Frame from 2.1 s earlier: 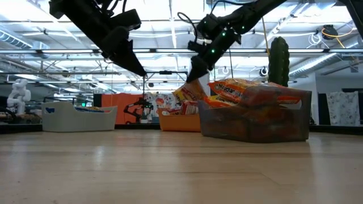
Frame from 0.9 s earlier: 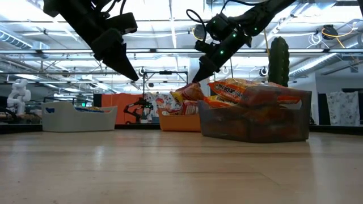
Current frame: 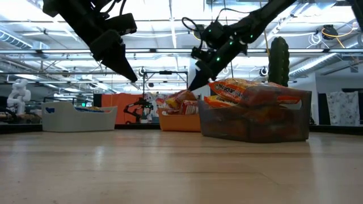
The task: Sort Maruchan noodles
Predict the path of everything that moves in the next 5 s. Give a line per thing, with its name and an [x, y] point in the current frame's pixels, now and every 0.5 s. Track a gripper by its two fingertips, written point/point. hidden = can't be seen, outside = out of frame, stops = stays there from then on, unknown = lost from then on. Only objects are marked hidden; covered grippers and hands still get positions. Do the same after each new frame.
red and yellow noodle packet: [181, 100] [175, 106] [179, 105] stops
robot's left gripper: [136, 81]/[136, 81] [138, 79]/[139, 79] [137, 76]/[138, 76] [115, 35]/[112, 29] [89, 41]/[80, 33] [81, 64]/[71, 60] [80, 60]/[71, 55] [80, 59]/[76, 57] [69, 36]/[69, 35] [67, 35]/[67, 35] [70, 37]/[70, 37]
robot's right gripper: [191, 92]/[191, 92] [185, 101]/[185, 101] [196, 70]/[196, 70] [228, 53]/[228, 53] [256, 56]/[256, 56] [257, 68]/[257, 68] [259, 64]/[259, 64] [259, 69]/[259, 69] [261, 66]/[261, 66] [264, 63]/[264, 63] [271, 64]/[271, 64]

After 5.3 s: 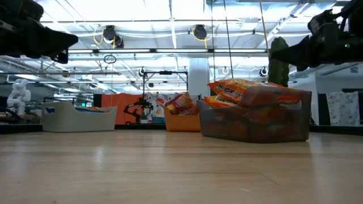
robot's left gripper: [75, 40]/[75, 40] [78, 42]/[78, 42] [78, 42]/[78, 42] [78, 42]/[78, 42] [76, 41]/[76, 41] [76, 41]/[76, 41] [83, 48]/[83, 47] [86, 46]/[86, 46] stops
robot's right gripper: [273, 64]/[273, 64] [278, 65]/[278, 65] [284, 61]/[284, 61] [288, 61]/[288, 61] stops

